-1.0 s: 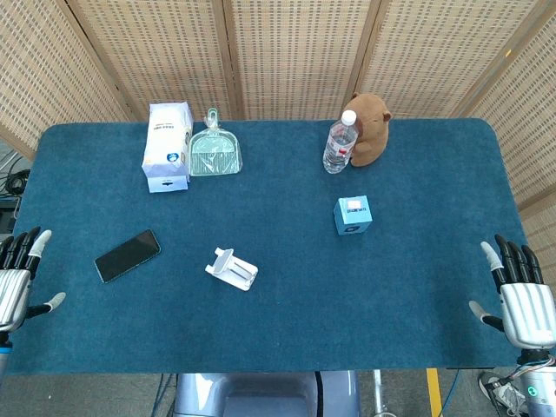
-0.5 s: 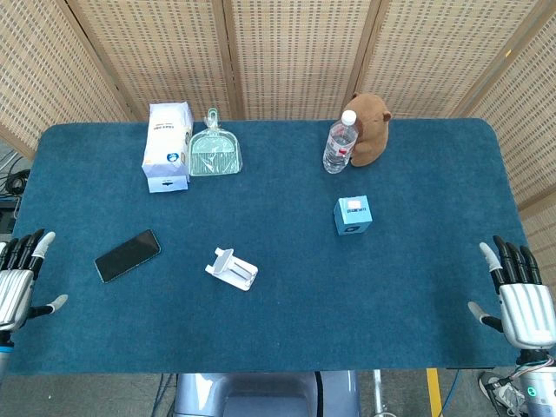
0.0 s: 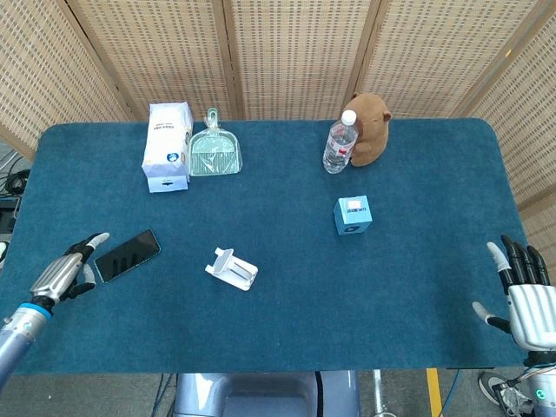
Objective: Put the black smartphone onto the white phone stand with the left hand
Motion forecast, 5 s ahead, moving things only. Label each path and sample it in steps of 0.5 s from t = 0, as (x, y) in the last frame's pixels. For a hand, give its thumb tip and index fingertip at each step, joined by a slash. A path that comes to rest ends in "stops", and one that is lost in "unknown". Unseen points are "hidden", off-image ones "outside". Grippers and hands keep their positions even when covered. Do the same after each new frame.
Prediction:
black smartphone: (128, 256) (128, 256) (129, 257) (137, 261) (141, 263) (142, 263) (142, 263) (142, 264) (141, 265) (144, 260) (164, 254)
left hand: (86, 267)/(108, 235) (114, 247)/(135, 220) (138, 250)/(158, 224) (159, 269)/(180, 242) (153, 286)/(170, 243) (145, 290)/(160, 243) (150, 289)/(166, 247) (153, 290)/(168, 252) (155, 290)/(166, 255) (159, 284)/(167, 248) (175, 276)/(181, 238)
right hand: (474, 303)/(489, 243) (481, 301)/(499, 240) stops

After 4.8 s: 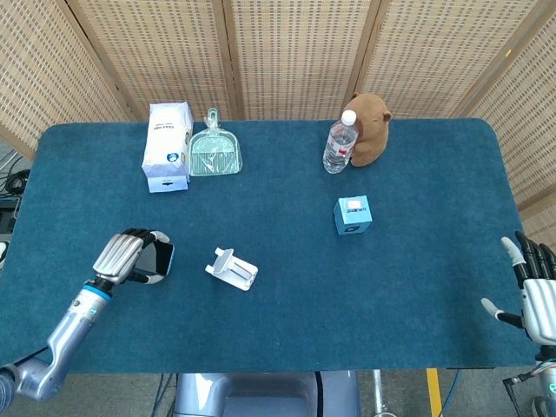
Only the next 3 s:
black smartphone: (149, 255) (188, 252) (207, 257) (216, 257) (224, 257) stops
left hand: (162, 277)/(168, 241) (195, 275)/(202, 234) (205, 276)/(213, 238) (214, 276)/(223, 238) (220, 276)/(232, 239) (217, 277)/(227, 235) (208, 277)/(214, 211)

